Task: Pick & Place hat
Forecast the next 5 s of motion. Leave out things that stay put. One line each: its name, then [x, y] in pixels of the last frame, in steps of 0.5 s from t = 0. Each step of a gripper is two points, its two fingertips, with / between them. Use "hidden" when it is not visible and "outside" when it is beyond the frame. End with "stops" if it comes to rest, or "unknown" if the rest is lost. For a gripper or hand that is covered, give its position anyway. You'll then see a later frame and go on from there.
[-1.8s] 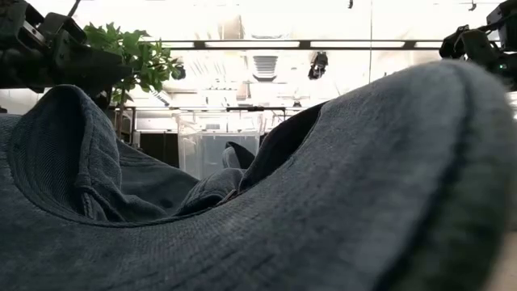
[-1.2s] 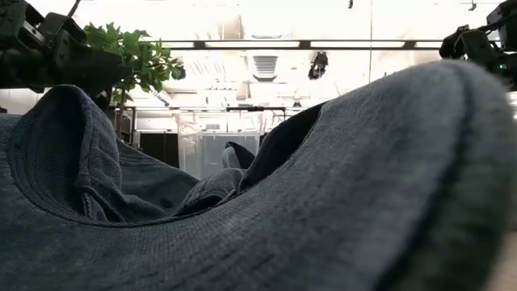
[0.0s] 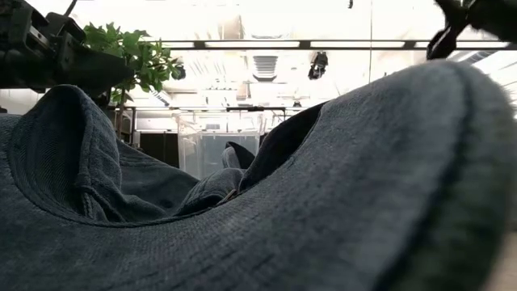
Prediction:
dark olive baseball cap: hidden hidden hidden hidden hidden hidden hidden hidden [355, 109] [355, 3] [317, 18]
robot's left gripper: [130, 83]/[124, 75] [131, 83]/[124, 75] [130, 84]/[124, 75] [130, 84]/[124, 74] [130, 84]/[124, 75] [130, 84]/[124, 75] [130, 81]/[125, 71] [130, 79]/[125, 69] [131, 76]/[125, 66] [132, 53]/[125, 40] [132, 53]/[125, 40]
robot's right gripper: outside outside [474, 57]/[474, 59] [492, 102]/[493, 104] [490, 109]/[503, 119] [492, 156]/[507, 161] [486, 182]/[502, 186] [479, 179]/[480, 179] [458, 86]/[458, 86] outside outside

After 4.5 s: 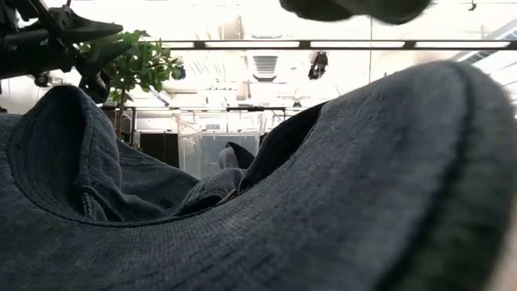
dark olive baseball cap: [355, 3] [317, 18] [276, 20] [257, 21] [252, 18] [253, 18] [244, 22] [229, 21] [225, 23] hidden hidden
robot's left gripper: [132, 53]/[125, 40] [132, 53]/[125, 40] [136, 36]/[130, 22] [168, 31]/[166, 19] [205, 34]/[206, 24] [209, 32]/[211, 22] [209, 35]/[212, 27] [219, 34]/[222, 28] [215, 35]/[215, 34] outside outside
robot's right gripper: outside outside outside outside outside outside outside outside outside [336, 39]/[345, 40] [338, 47]/[346, 44]

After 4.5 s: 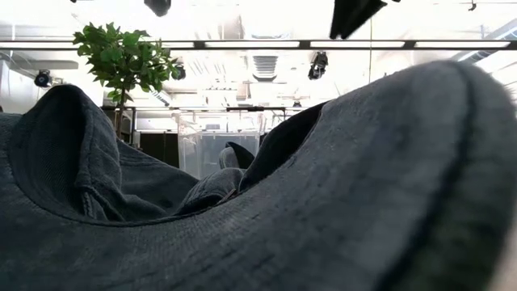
dark olive baseball cap: hidden hidden hidden hidden hidden [241, 66] [241, 88] [233, 99] [229, 110] [229, 120] [230, 127]
robot's left gripper: outside outside outside outside [216, 2]/[216, 1] [220, 55]/[221, 55] [223, 90]/[223, 90] [212, 101]/[212, 101] [212, 111]/[212, 110] [211, 117]/[211, 117] [211, 124]/[214, 122]
robot's right gripper: [336, 39]/[345, 40] [338, 47]/[346, 44] [337, 49]/[344, 46] [334, 48]/[342, 45] [334, 48]/[341, 45] [341, 32]/[346, 31] [358, 3]/[360, 6] [355, 0]/[357, 5] stops

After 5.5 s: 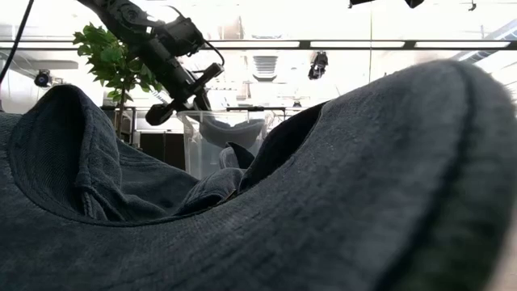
dark olive baseball cap: [230, 130] [230, 130] [229, 137] [203, 150] [202, 158] stops
robot's left gripper: [210, 125]/[213, 123] [209, 126]/[213, 123] [204, 122]/[215, 113] [200, 107]/[210, 99] [198, 81]/[207, 70] [105, 44]/[122, 31] outside/[29, 46] outside outside outside outside

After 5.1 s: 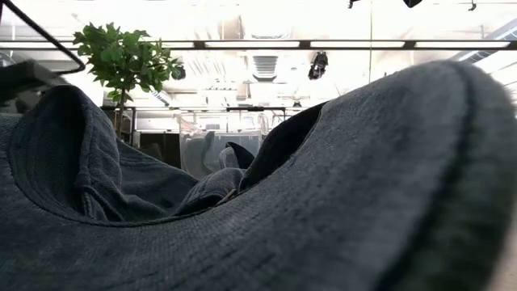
gray baseball cap: [101, 150] [125, 89] [144, 33] [145, 2] hidden hidden hidden hidden [233, 19] [233, 61] [233, 101]
robot's left gripper: outside [45, 100]/[45, 100] [116, 5]/[116, 5] outside outside outside outside outside outside [204, 47]/[204, 47] [208, 84]/[208, 84]
robot's right gripper: outside outside outside outside [379, 0]/[377, 5] outside/[392, 2] outside/[404, 1] [394, 8]/[391, 12] stops

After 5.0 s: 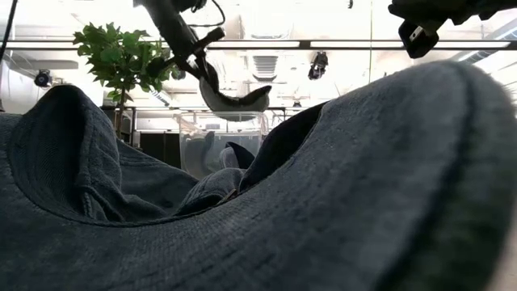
gray baseball cap: [233, 101] [233, 116] [226, 124] [226, 124] [225, 128] [223, 134] [221, 137] [224, 144] stops
robot's left gripper: [208, 84]/[208, 84] [207, 100]/[207, 100] [205, 104]/[207, 103] [205, 104]/[208, 103] [204, 105]/[209, 102] [200, 98]/[212, 92] [213, 85]/[224, 77] [204, 116]/[216, 111] [207, 133]/[219, 129] [214, 100]/[226, 94] [209, 45]/[220, 32]

